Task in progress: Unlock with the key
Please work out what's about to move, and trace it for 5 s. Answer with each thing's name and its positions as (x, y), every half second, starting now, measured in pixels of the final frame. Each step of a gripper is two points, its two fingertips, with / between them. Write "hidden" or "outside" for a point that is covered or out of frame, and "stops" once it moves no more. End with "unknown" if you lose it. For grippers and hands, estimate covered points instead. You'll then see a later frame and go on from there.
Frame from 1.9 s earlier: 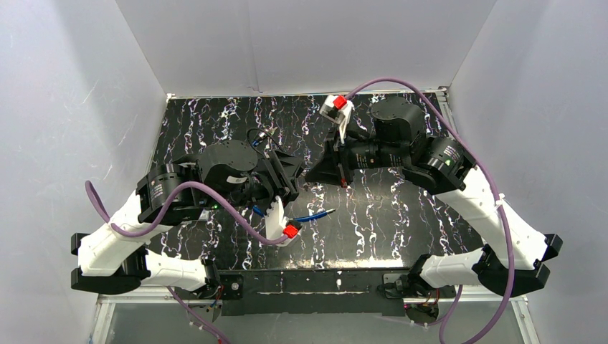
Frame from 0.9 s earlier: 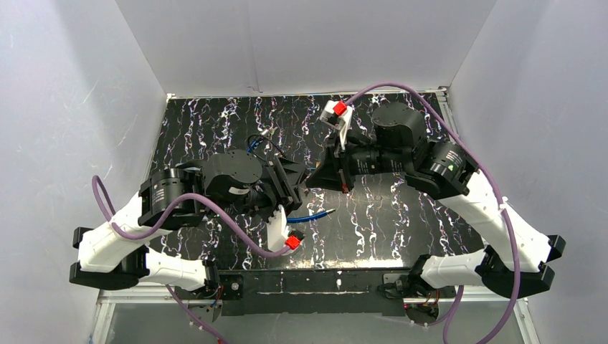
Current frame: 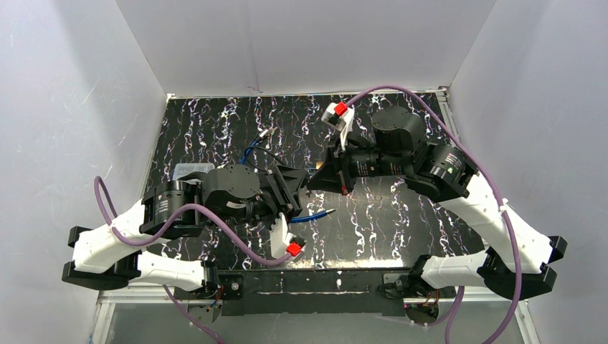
black cable padlock: (281, 162) (283, 162) (287, 161) (301, 166) (310, 168) (307, 161) (299, 158) (291, 155) (288, 153) stops
small silver keys: (309, 191) (313, 183) (316, 181) (330, 186) (340, 188) (339, 180) (333, 175) (327, 171) (324, 169) stops
robot's left gripper: (309, 177)/(303, 186) (314, 172)/(311, 182) (317, 170)/(315, 181) (331, 173)/(329, 184) (341, 179)/(337, 189) (337, 166)/(334, 176) (316, 153)/(315, 164) stops
robot's right gripper: (307, 182)/(307, 182) (311, 176)/(316, 170) (316, 176)/(329, 157) (323, 179)/(334, 158) (344, 172)/(354, 154) (348, 174)/(358, 158) (343, 163)/(349, 153) (333, 166)/(336, 158) (332, 166)/(333, 161) stops

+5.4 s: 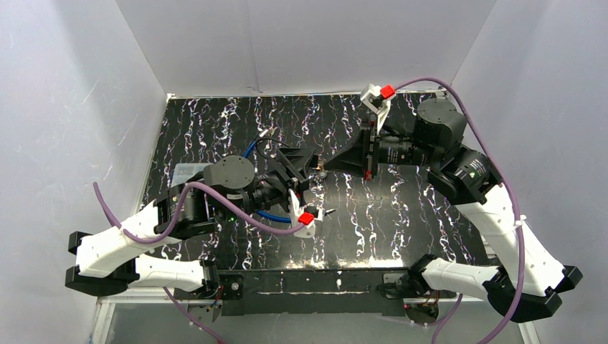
robot's left gripper: (316, 153)/(315, 164) (321, 156)/(319, 166) (323, 158)/(320, 168) (323, 156)/(321, 166) (324, 156)/(322, 166) (321, 159)/(318, 167) (320, 165)/(316, 169) (321, 170)/(319, 171) (318, 173)/(317, 173) (321, 173)/(319, 174) (316, 162)/(312, 164)
robot's right gripper: (324, 164)/(324, 164) (325, 169)/(327, 164) (336, 174)/(337, 167) (330, 168)/(331, 165) (329, 167)/(329, 166) (324, 169)/(324, 169) (323, 173)/(323, 173) (325, 174)/(325, 174) (322, 177)/(322, 177) (329, 165)/(325, 165) (352, 184)/(354, 161)

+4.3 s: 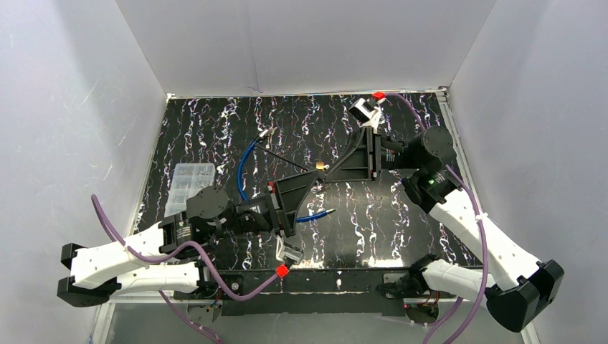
black cable padlock: (290, 161) (287, 156) (289, 155) (293, 156) (294, 156) (298, 157) (298, 159) (296, 160) (298, 159) (300, 159) (302, 163)
robot's left gripper: (320, 174)/(319, 174) (317, 168)/(313, 169) (321, 163)/(318, 166) (327, 167)/(323, 171) (325, 163)/(320, 167) (313, 153)/(309, 169) (322, 169)/(314, 177) (318, 166)/(311, 171) (323, 162)/(320, 164) (325, 145)/(325, 146) (318, 128)/(313, 141)
robot's right gripper: (325, 175)/(321, 176) (351, 169)/(351, 154) (333, 187)/(340, 159) (320, 180)/(326, 157) (314, 169)/(316, 162) (328, 172)/(330, 166) (324, 175)/(326, 168) (324, 177)/(326, 170) (323, 180)/(324, 173) (335, 180)/(338, 174) (335, 178)/(337, 172)

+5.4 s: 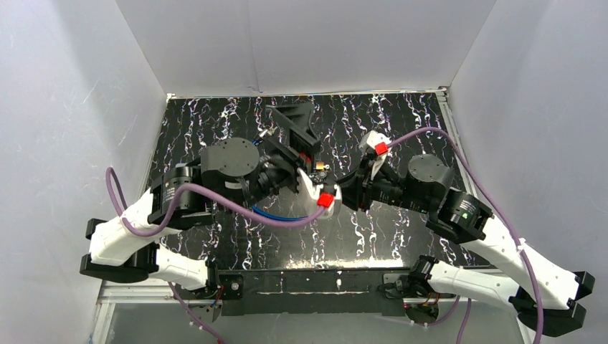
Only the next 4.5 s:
black cable padlock: (310, 179) (301, 191) (296, 206) (305, 219) stops
robot's left gripper: (312, 105)/(311, 144) (262, 75)/(284, 122) (286, 101)/(301, 138) (281, 96)/(301, 129) (210, 120)/(240, 133) (195, 162)/(223, 162) (205, 185)/(231, 182) (208, 172)/(233, 173) (209, 167)/(234, 168) (209, 167)/(234, 167)
robot's right gripper: (326, 190)/(328, 185) (324, 204)/(327, 201) (320, 219)/(323, 217) (322, 238)/(326, 236) (326, 211)/(342, 208) (404, 151)/(426, 160) (420, 168)/(443, 177) (413, 162)/(436, 170) (411, 163)/(434, 169) (402, 169)/(426, 173)

